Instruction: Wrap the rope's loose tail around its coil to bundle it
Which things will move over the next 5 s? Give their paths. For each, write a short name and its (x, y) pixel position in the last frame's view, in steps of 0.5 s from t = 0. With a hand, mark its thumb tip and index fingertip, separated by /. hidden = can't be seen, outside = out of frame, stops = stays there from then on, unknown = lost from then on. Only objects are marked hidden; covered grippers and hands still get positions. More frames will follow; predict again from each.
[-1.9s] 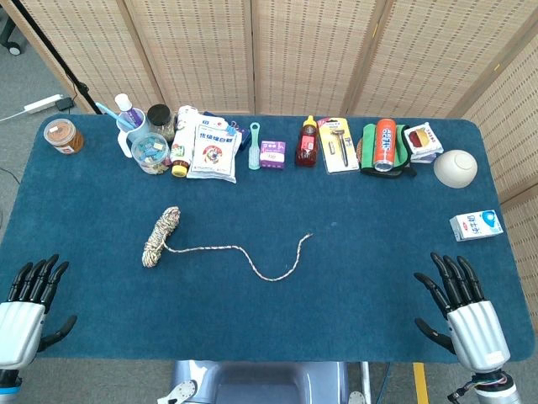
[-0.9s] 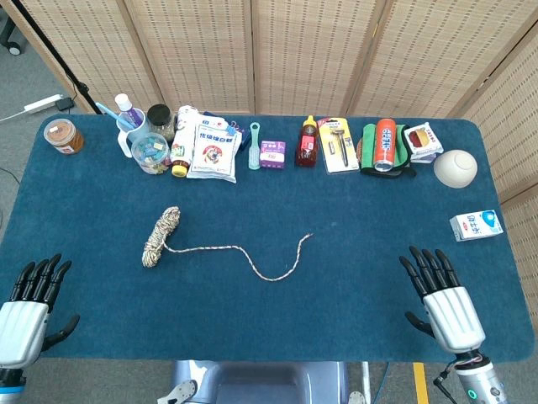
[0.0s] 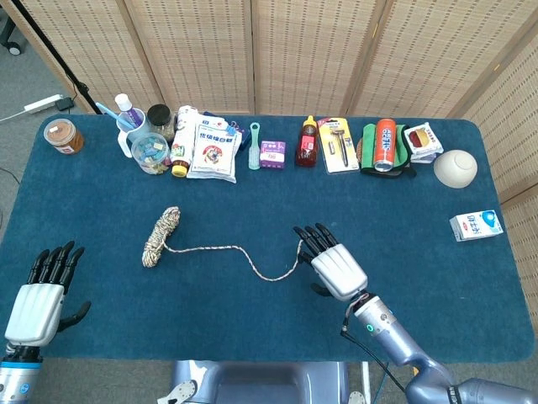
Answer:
left robot hand: (90, 303)/(83, 248) (90, 302)/(84, 248) (90, 302)/(84, 247) (90, 302)/(84, 247) (88, 300)/(82, 246) (88, 301)/(82, 246) (87, 301)/(81, 247) (87, 301)/(80, 247) (92, 295)/(85, 240) (123, 280)/(117, 227) (156, 269)/(149, 221)
right robot hand: (312, 285)/(299, 254) (300, 281)/(287, 255) (288, 278)/(277, 258) (283, 278)/(272, 262) (282, 278)/(272, 263) (281, 277)/(272, 267) (278, 277)/(272, 269) (276, 277)/(271, 270) (281, 275)/(276, 268) (287, 272)/(281, 264) (291, 268)/(285, 261)

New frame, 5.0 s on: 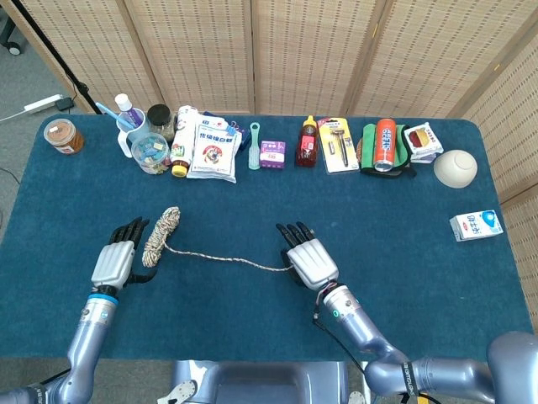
coiled beige speckled rope: (187, 243) (185, 241) (186, 242) (187, 241) (192, 238) (192, 237) (197, 235) (214, 237) (226, 240) (234, 244) (239, 250)
left robot hand: (156, 269)/(149, 221) (156, 260)/(146, 211) (156, 257)/(146, 210) (152, 256)/(142, 211) (152, 248)/(151, 227) (153, 245)/(153, 226) (156, 239)/(159, 222) (176, 237)/(183, 220) (190, 244)/(199, 228) (197, 255)/(208, 240) (204, 267)/(217, 252)
right robot hand: (291, 268)/(285, 261) (293, 266)/(288, 259) (295, 265)/(289, 258) (297, 263)/(292, 256) (298, 263)/(293, 256) (298, 263)/(293, 256) (299, 263)/(295, 255) (297, 261)/(293, 253) (289, 222)/(286, 213) (294, 186)/(292, 177) (308, 174)/(307, 165)

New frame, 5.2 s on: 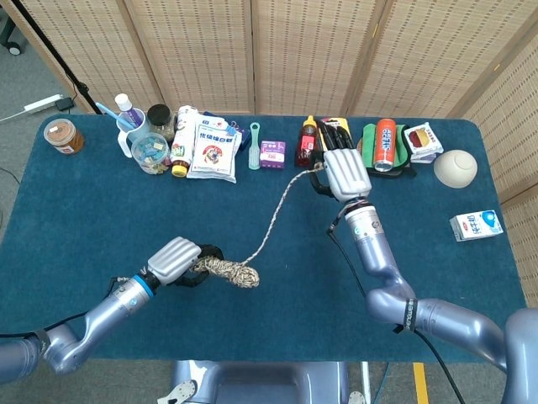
coiled beige speckled rope: (242, 254) (258, 252) (259, 229) (266, 211) (269, 210) (274, 224) (275, 238) (268, 246) (260, 249) (253, 248) (256, 241)
left robot hand: (208, 271)/(221, 257) (232, 262)/(245, 245) (235, 237)/(247, 219) (243, 218)/(252, 200) (248, 218)/(256, 199) (252, 232)/(260, 214) (253, 246)/(262, 229) (249, 255)/(257, 237) (240, 255)/(249, 238) (232, 253)/(245, 236) (235, 244)/(249, 227)
right robot hand: (314, 174)/(314, 166) (314, 207)/(313, 199) (308, 233)/(308, 226) (304, 252)/(303, 244) (295, 266)/(292, 257) (277, 270)/(273, 262) (261, 264)/(254, 255) (248, 244)/(240, 234) (251, 225)/(243, 215) (264, 221)/(257, 210) (270, 232)/(264, 222)

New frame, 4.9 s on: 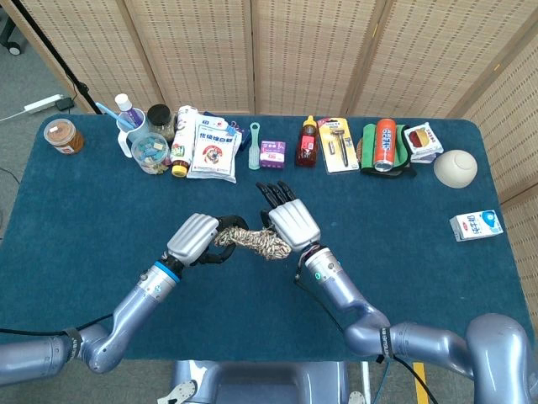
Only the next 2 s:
coiled beige speckled rope: (255, 242) (259, 241) (263, 244) (261, 246) (238, 238)
left robot hand: (234, 245)/(247, 229) (240, 238)/(254, 221) (245, 239)/(257, 221) (242, 243)/(255, 226) (218, 238)/(230, 219)
right robot hand: (269, 231)/(264, 221) (273, 237)/(266, 226) (280, 246)/(272, 235) (293, 268)/(266, 211) (324, 249)/(308, 194)

